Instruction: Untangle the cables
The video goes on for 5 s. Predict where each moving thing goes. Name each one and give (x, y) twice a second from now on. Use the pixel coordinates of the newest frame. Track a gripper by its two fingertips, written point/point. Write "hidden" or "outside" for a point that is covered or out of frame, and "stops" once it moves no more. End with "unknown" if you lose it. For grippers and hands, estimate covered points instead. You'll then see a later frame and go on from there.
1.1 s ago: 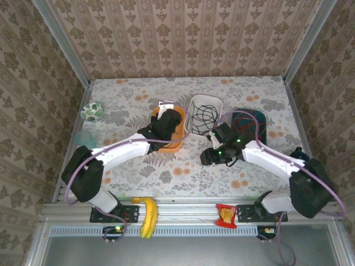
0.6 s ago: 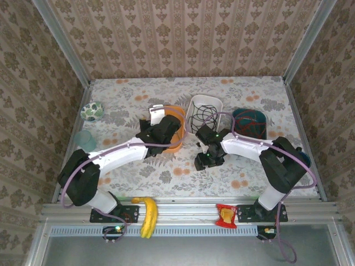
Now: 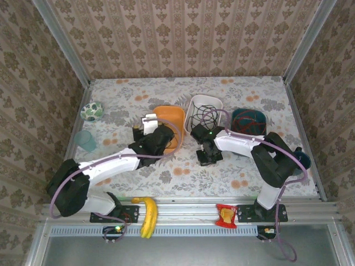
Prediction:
dark teal bin: (248, 132) (248, 132) (248, 132) (248, 132) (248, 132) (248, 132) (247, 127) (247, 120) (248, 117) stops
red cable: (248, 129) (248, 129) (248, 129) (248, 129) (248, 129) (248, 129) (247, 124) (247, 118) (247, 115) stops
robot's left gripper: (138, 126)/(155, 124) (129, 130)/(146, 126) (126, 132)/(143, 127) (120, 137)/(136, 131) (108, 146)/(128, 137) (103, 152)/(123, 142) (92, 147)/(111, 137) (85, 140)/(104, 134) (97, 130)/(116, 127) (104, 130)/(123, 129) (103, 126)/(123, 124)
robot's right gripper: (206, 164)/(207, 164) (207, 165)/(207, 165) (177, 154)/(177, 154) (160, 145)/(165, 142) (186, 138)/(199, 137) (241, 160)/(252, 167) (244, 153)/(256, 159) (239, 134)/(251, 138) (238, 129)/(258, 130) (240, 122)/(260, 123) (240, 122)/(260, 123)

